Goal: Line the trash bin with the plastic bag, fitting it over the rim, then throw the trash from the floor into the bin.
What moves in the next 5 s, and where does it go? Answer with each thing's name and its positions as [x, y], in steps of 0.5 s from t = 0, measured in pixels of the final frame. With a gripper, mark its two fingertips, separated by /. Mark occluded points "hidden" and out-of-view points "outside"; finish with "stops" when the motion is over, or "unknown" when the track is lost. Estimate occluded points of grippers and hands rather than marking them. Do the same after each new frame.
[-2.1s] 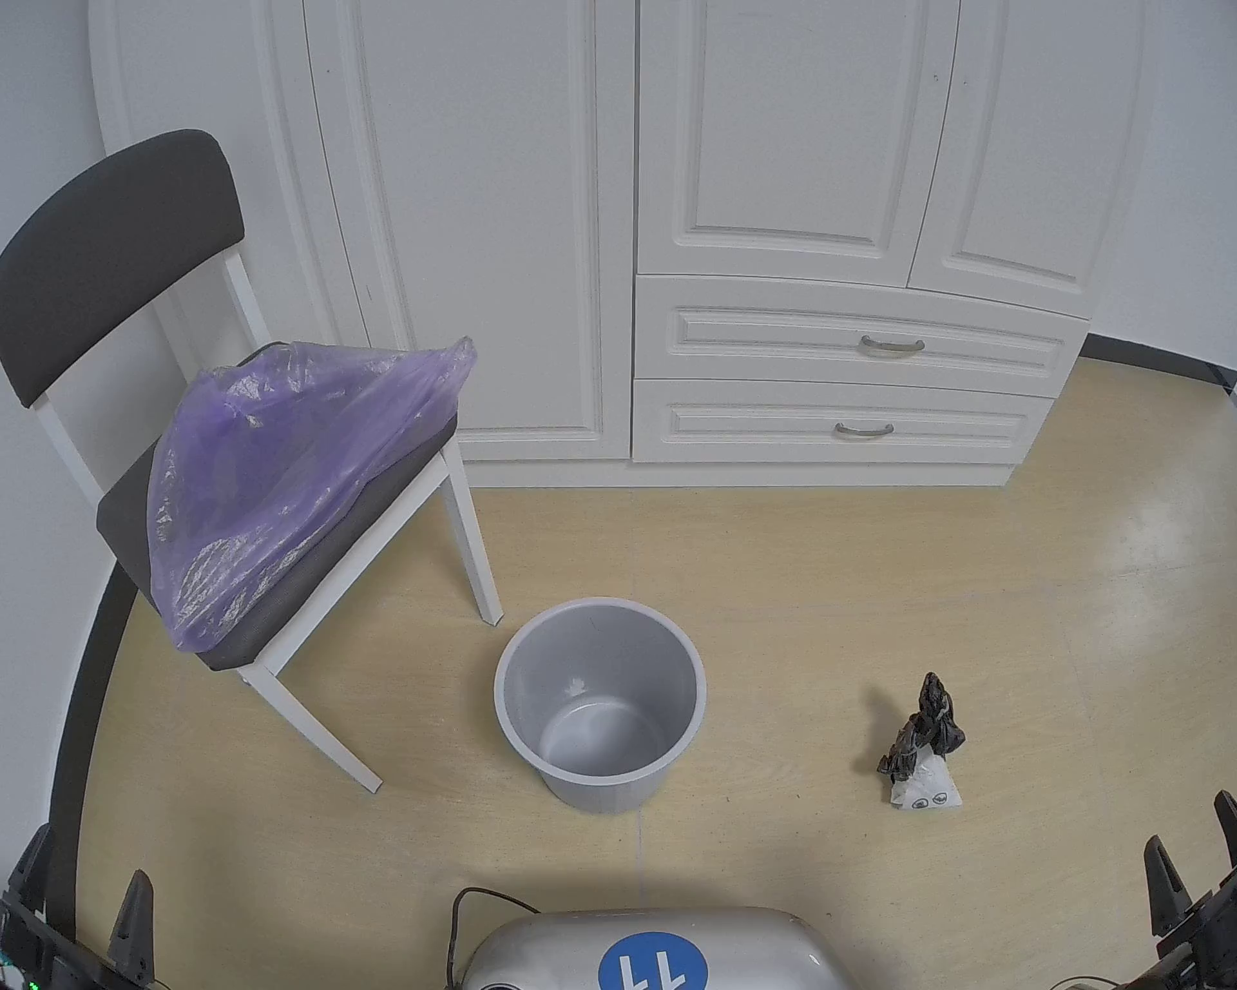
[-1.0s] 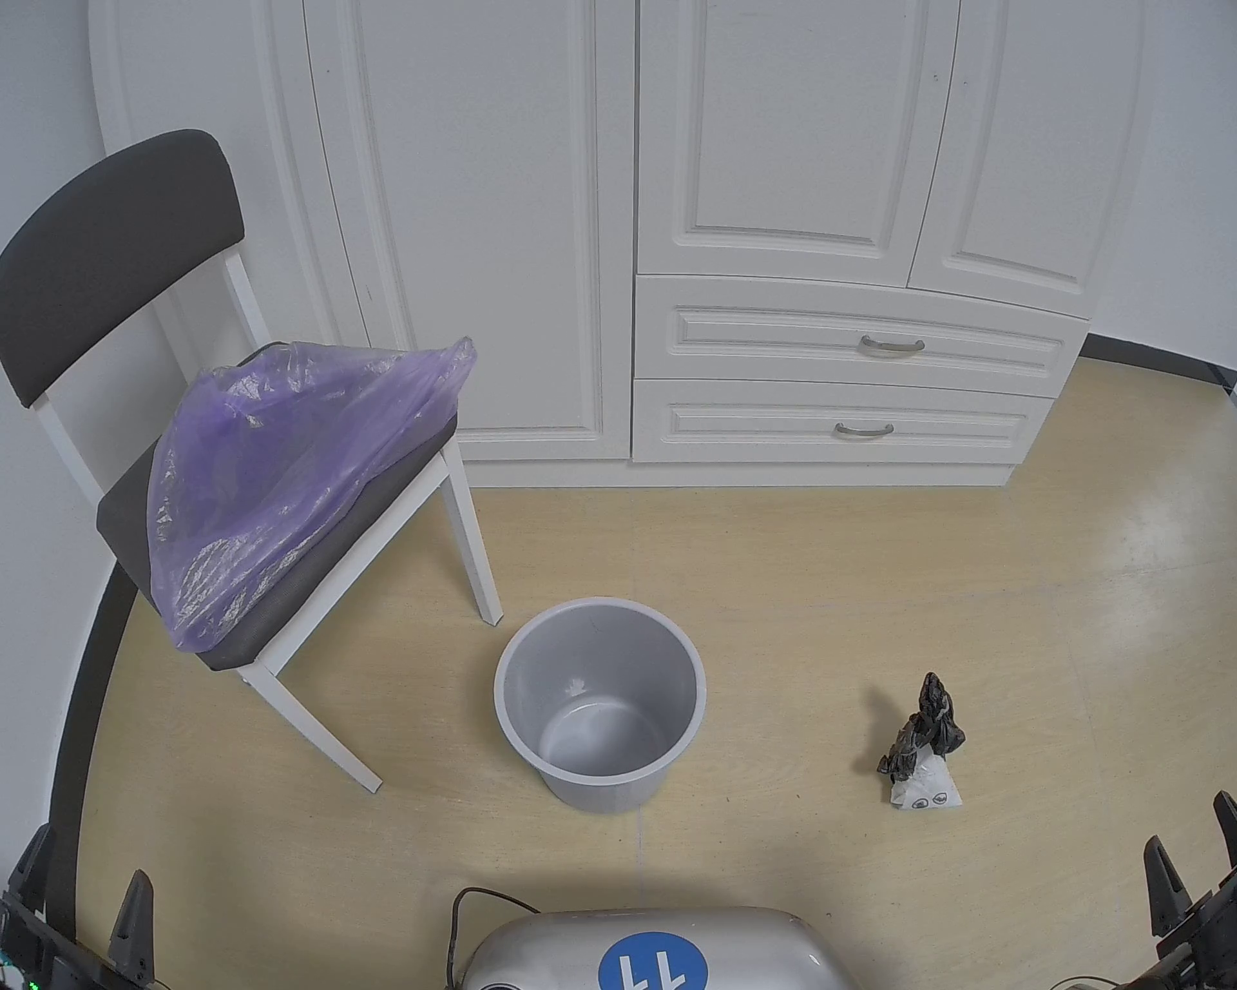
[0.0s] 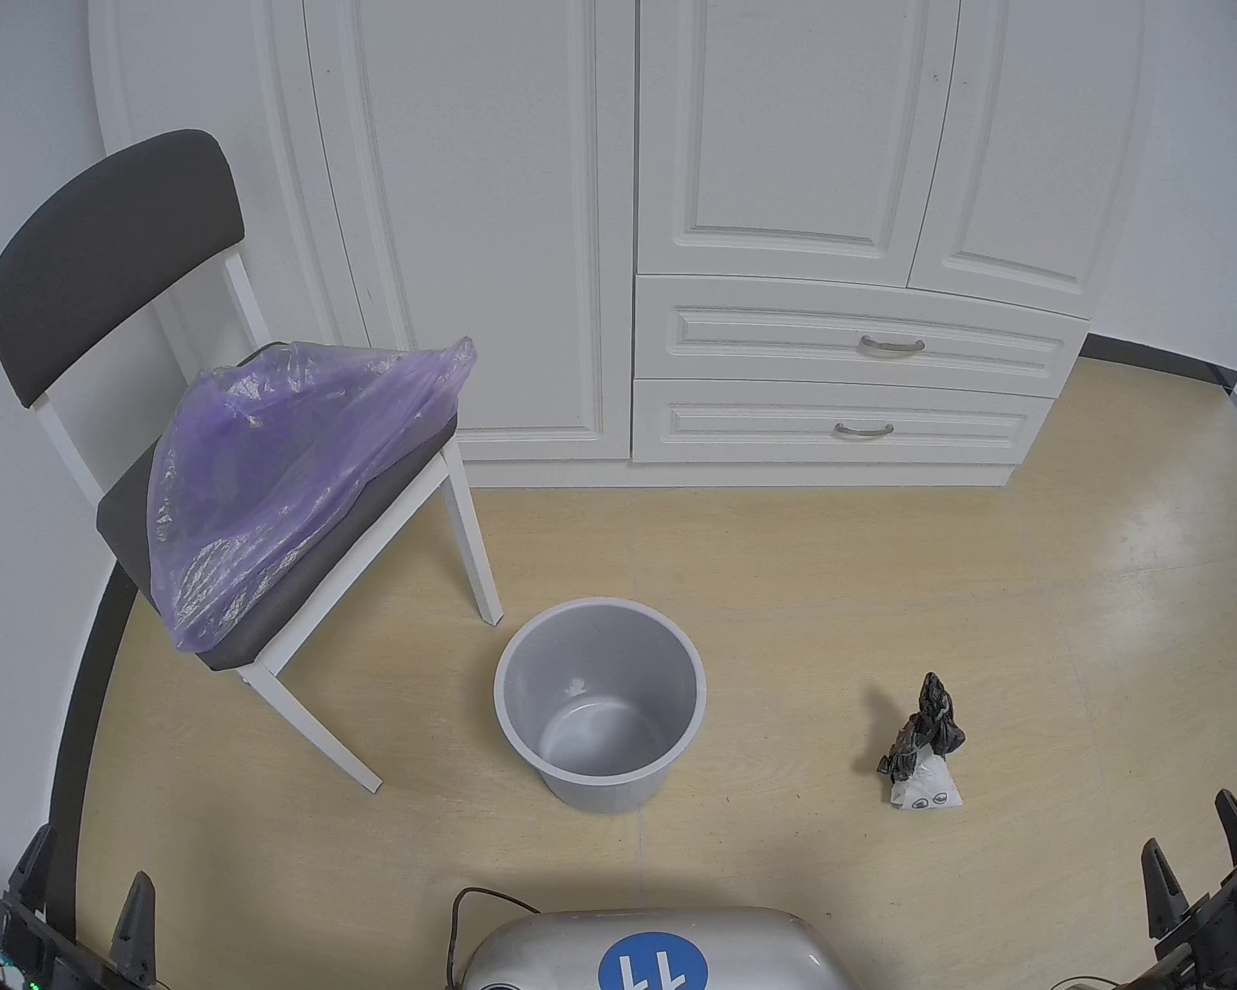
robot's left gripper: [54, 832]/[143, 877] [55, 833]/[143, 877] outside/[63, 822] outside/[73, 784] [13, 646]/[104, 665] [18, 625]/[108, 642] [17, 605]/[108, 627] [48, 598]/[143, 628] [90, 590]/[186, 619] [121, 582]/[216, 618] [120, 594]/[211, 631]
robot's right gripper: [1149, 845]/[1217, 798] [1149, 844]/[1216, 799] [1195, 816]/outside [1202, 774]/outside [1162, 646]/[1224, 611] [1145, 644]/[1208, 615] [1144, 642]/[1207, 614] [1141, 634]/[1204, 606] [1126, 626]/[1190, 599] [1120, 627]/[1184, 598] [1122, 616]/[1186, 591]

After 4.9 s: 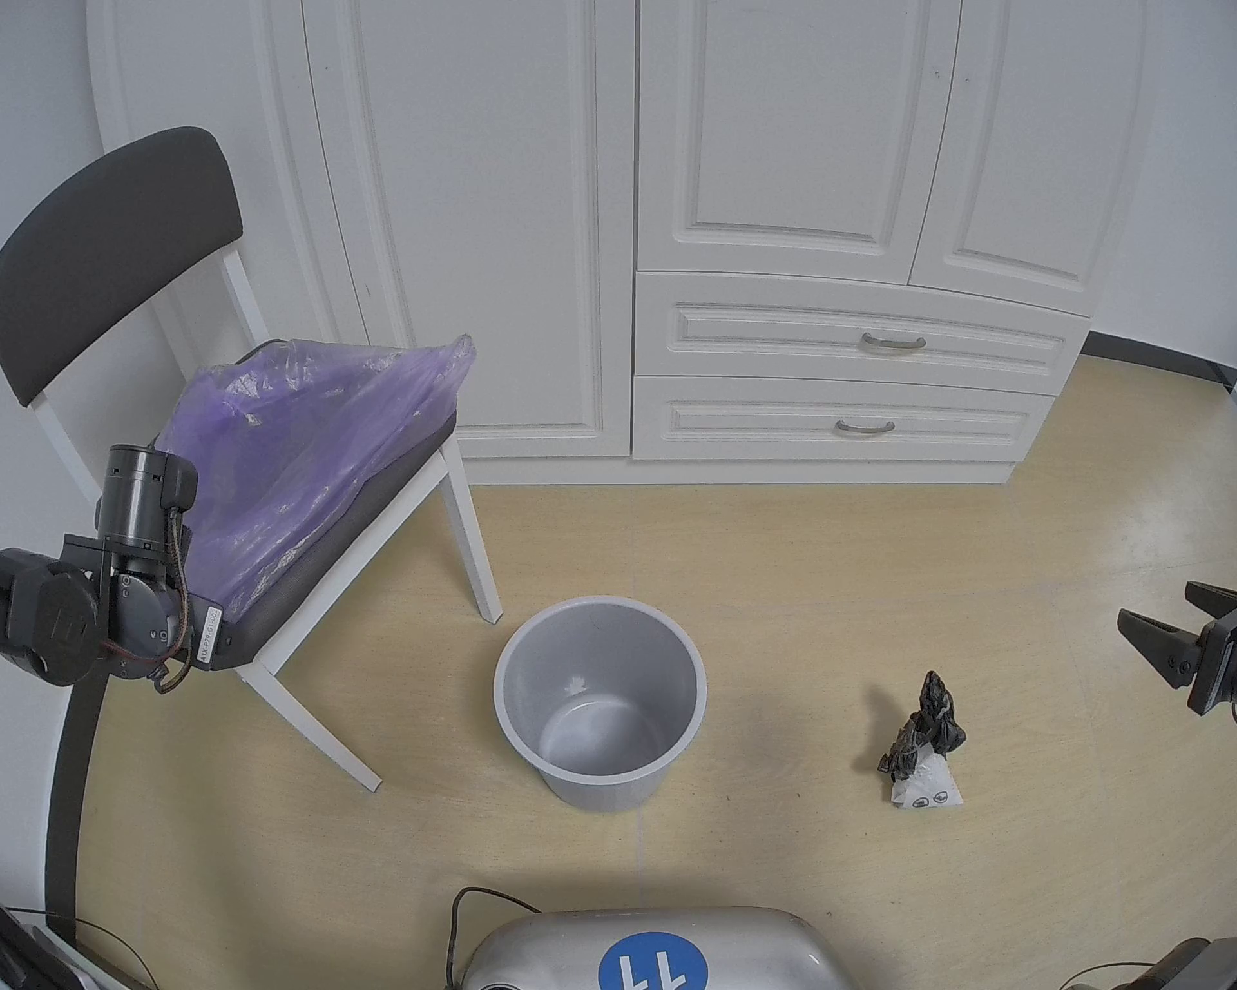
purple plastic bag: [288, 468] [288, 464] [292, 449] [290, 449] [288, 449] [288, 449] [311, 451] [314, 453] [313, 461] [313, 473] [311, 489]
robot's left gripper: [123, 590]/[214, 628] [98, 603]/[184, 631] [103, 563]/[188, 566] [105, 565]/[190, 564] [123, 561]/[172, 561] [152, 557]/[157, 557] [192, 515]/[197, 516] [188, 511]/[193, 511] [171, 521]/[177, 522] [174, 517]/[180, 518] [146, 514]/[152, 515]
robot's right gripper: [1123, 618]/[1186, 592] [1121, 613]/[1184, 591] [1125, 611]/[1187, 589] [1126, 611]/[1188, 589] [1125, 613]/[1187, 590] [1124, 613]/[1186, 590] [1099, 639]/[1162, 607] [1056, 668]/[1114, 636] [1018, 675]/[1072, 645] [991, 685]/[1050, 658] [930, 664]/[995, 635]

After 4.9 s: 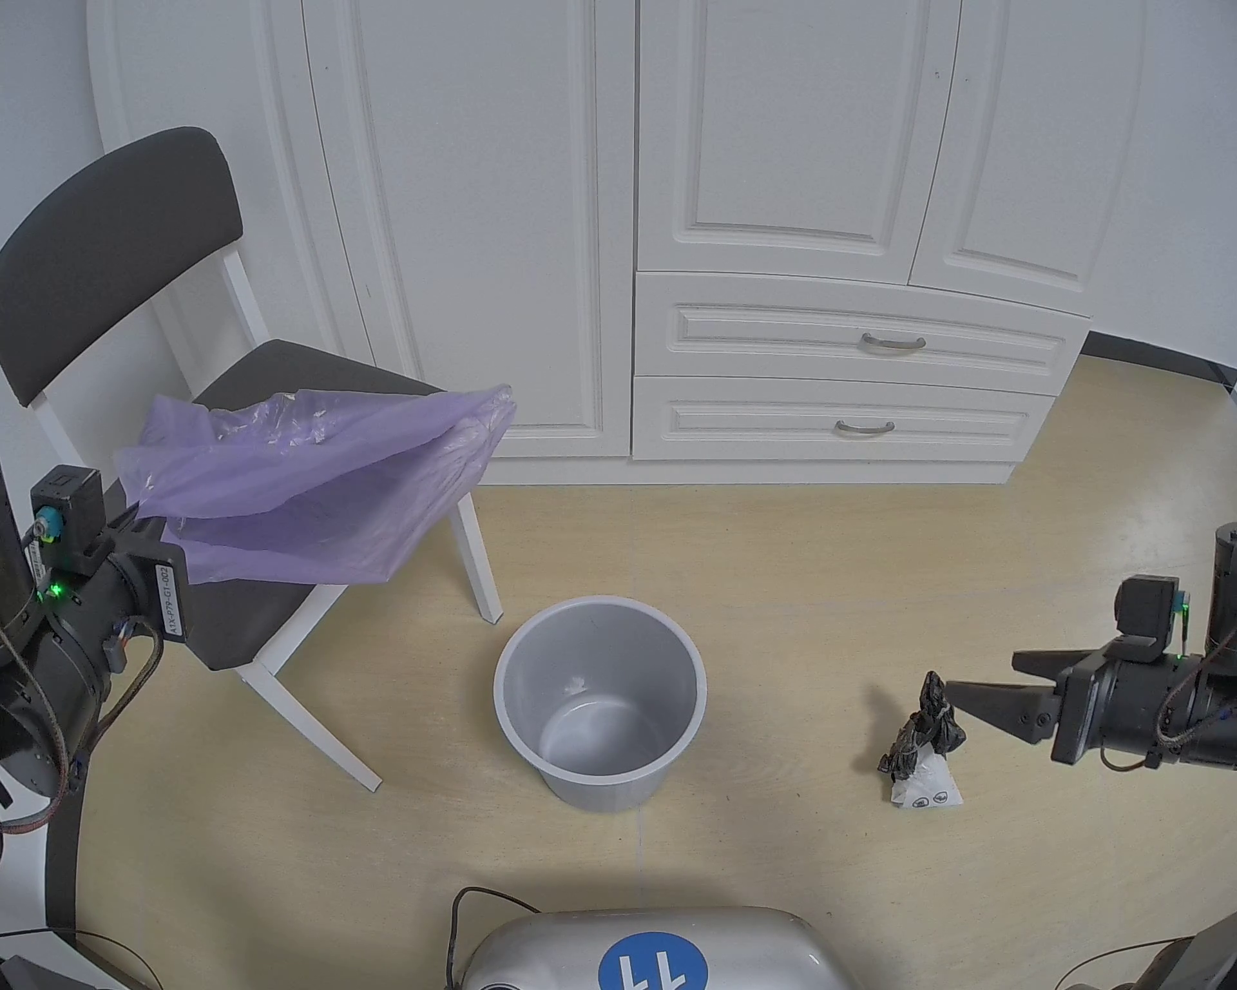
purple plastic bag: [313, 481] [301, 520] [301, 549] [311, 568] [313, 598] [309, 622] [306, 629] [305, 624] [315, 622] [353, 636] [391, 651]
robot's left gripper: [153, 509]/[160, 510] [118, 529]/[124, 530] [122, 518]/[128, 520] [117, 511]/[123, 513] [108, 507]/[114, 510] [100, 496]/[106, 498] [109, 497]/[115, 499] [102, 491]/[108, 493] [95, 488]/[101, 490] [96, 492]/[102, 495] [129, 525]/[135, 528]
robot's right gripper: [950, 690]/[1014, 661] [761, 643]/[842, 614] [598, 658]/[690, 639] [538, 649]/[629, 635] [518, 616]/[604, 615] [521, 684]/[606, 675] [471, 709]/[563, 705] [485, 659]/[573, 662] [498, 641]/[583, 647] [522, 646]/[556, 647] [609, 646]/[614, 646]

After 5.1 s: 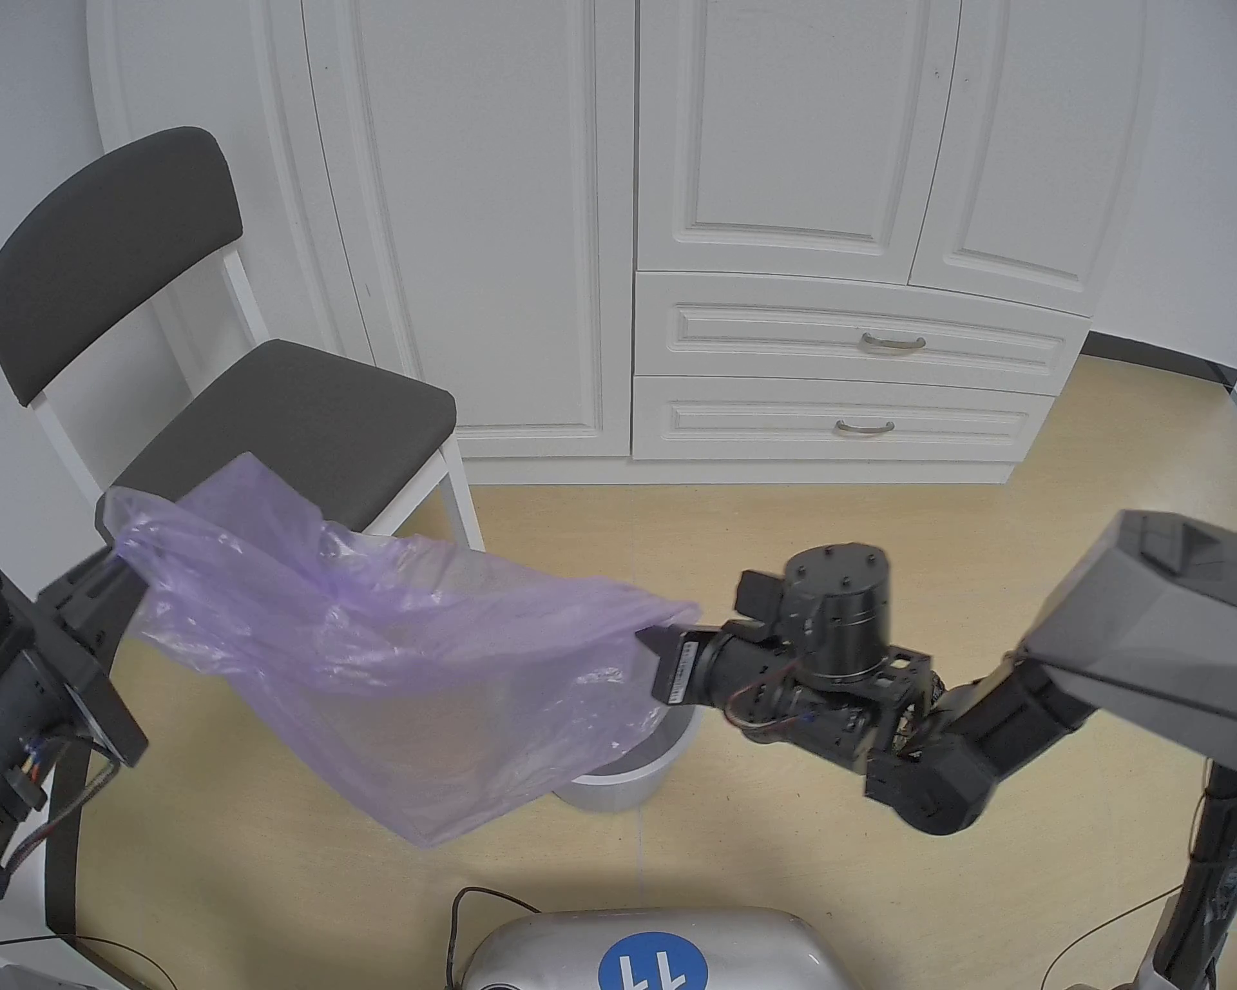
purple plastic bag: [398, 654] [500, 683] [602, 712] [594, 711] [565, 707] [568, 718] [604, 714] [598, 716] [588, 719] [582, 717] [597, 721]
robot's left gripper: [155, 541]/[161, 544] [382, 596]/[389, 599] [424, 617]/[430, 620] [498, 601]/[504, 604] [519, 589]/[524, 590] [521, 602]/[526, 603] [548, 603]/[552, 603] [550, 601]/[554, 600] [515, 602]/[519, 601] [509, 610]/[513, 608] [533, 621]/[536, 620]
robot's right gripper: [641, 630]/[646, 630] [807, 595]/[812, 594] [820, 623]/[825, 621] [695, 623]/[700, 622] [625, 638]/[629, 639] [637, 668]/[642, 669] [689, 636]/[693, 637] [703, 634]/[707, 635] [667, 635]/[670, 636] [656, 635]/[659, 637] [680, 640]/[683, 642]

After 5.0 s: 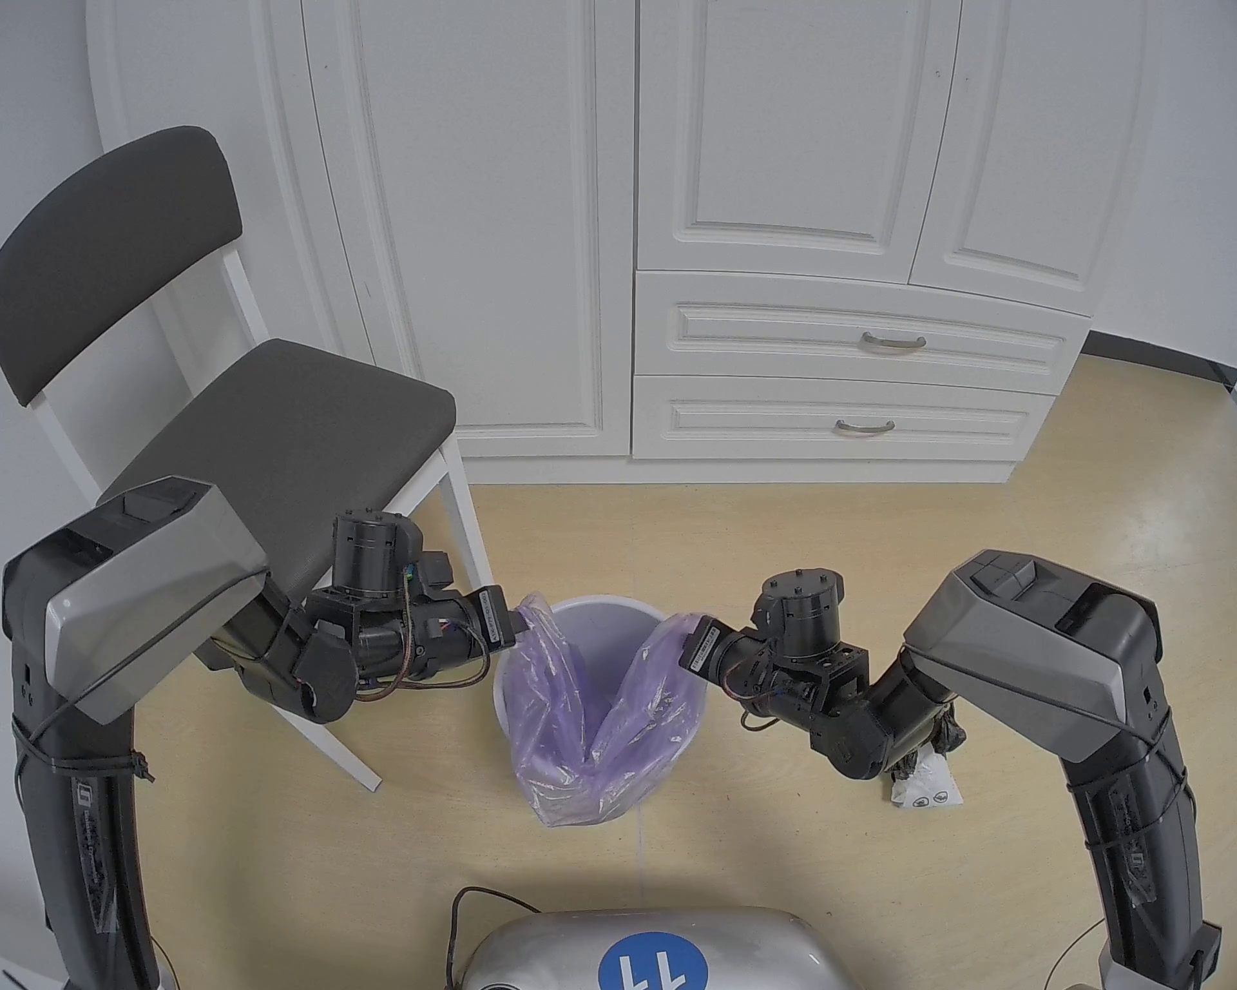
purple plastic bag: [597, 721] [607, 715] [615, 724] [624, 733] [623, 742] [616, 748] stops
robot's left gripper: [533, 621]/[536, 620] [517, 613]/[521, 612] [498, 614]/[501, 613] [489, 644]/[493, 644] [468, 683]/[472, 683] [456, 694]/[459, 694] [449, 704]/[452, 704] [423, 701]/[427, 701] [442, 704]/[446, 704] [445, 680]/[449, 680] [448, 676]/[452, 676]
robot's right gripper: [680, 640]/[683, 642] [708, 640]/[711, 641] [741, 687]/[745, 688] [785, 712]/[788, 711] [774, 726]/[778, 725] [763, 751]/[767, 750] [762, 766]/[766, 765] [783, 773]/[786, 771] [776, 772]/[781, 771] [741, 798]/[807, 759] [747, 782]/[803, 729]

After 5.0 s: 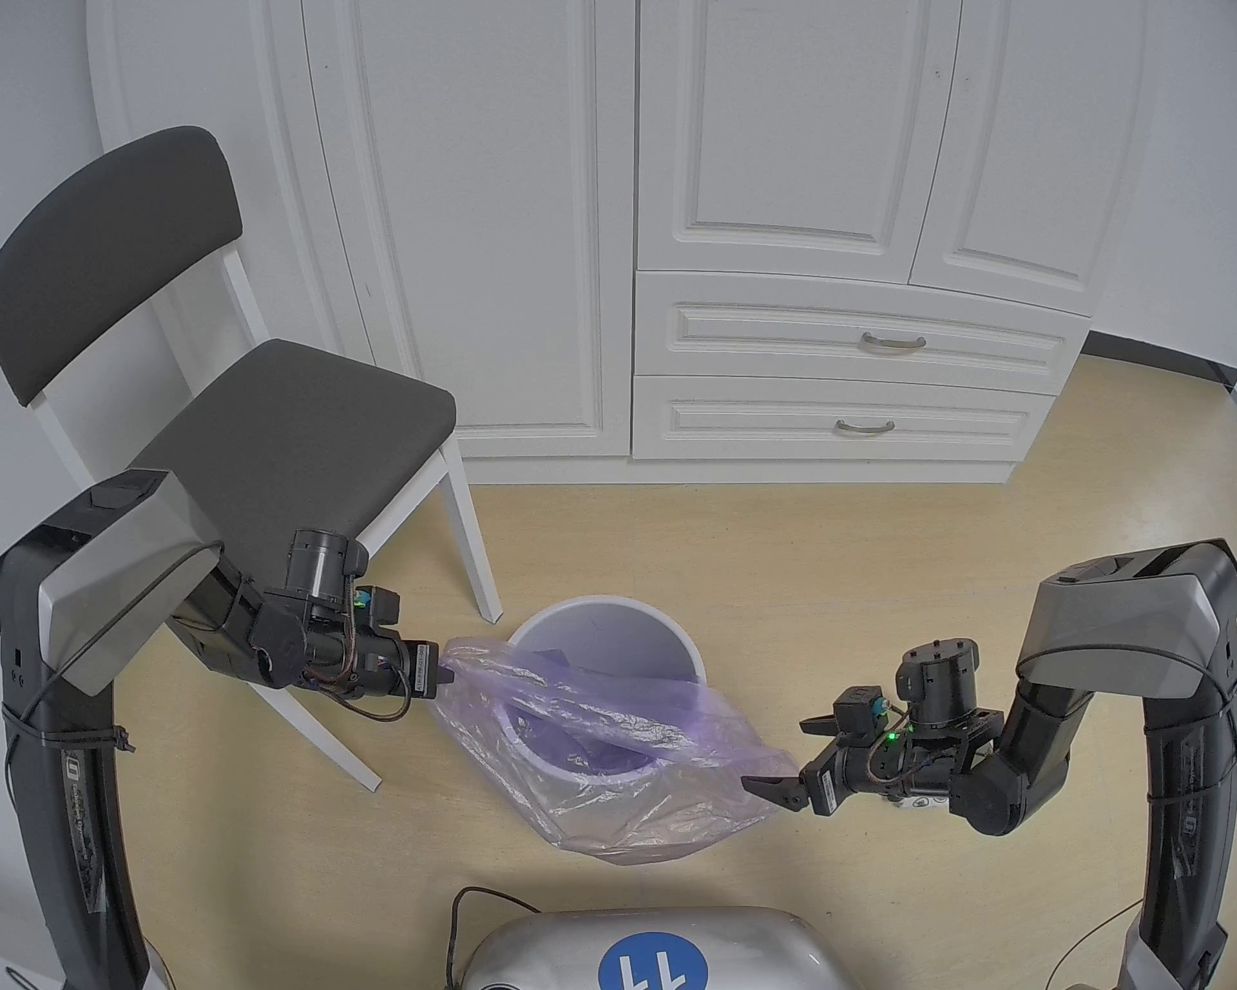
purple plastic bag: [615, 750] [617, 746] [617, 748] [617, 747] [617, 735] [618, 705] [617, 674] [622, 688] stops
robot's left gripper: [448, 676]/[452, 676] [451, 671]/[454, 671] [451, 672]/[454, 672] [450, 673]/[454, 673] [455, 652]/[458, 652] [469, 612]/[472, 611] [479, 615]/[483, 614] [450, 630]/[510, 619] [438, 665]/[510, 661] [458, 627]/[532, 627] [471, 631]/[545, 630]
robot's right gripper: [747, 782]/[803, 729] [676, 750]/[745, 700] [603, 749]/[668, 686] [595, 751]/[655, 689] [640, 652]/[644, 649] [665, 612]/[669, 610] [647, 574]/[692, 556] [633, 590]/[712, 558] [699, 643]/[788, 626] [707, 641]/[788, 648] [708, 639]/[783, 653]

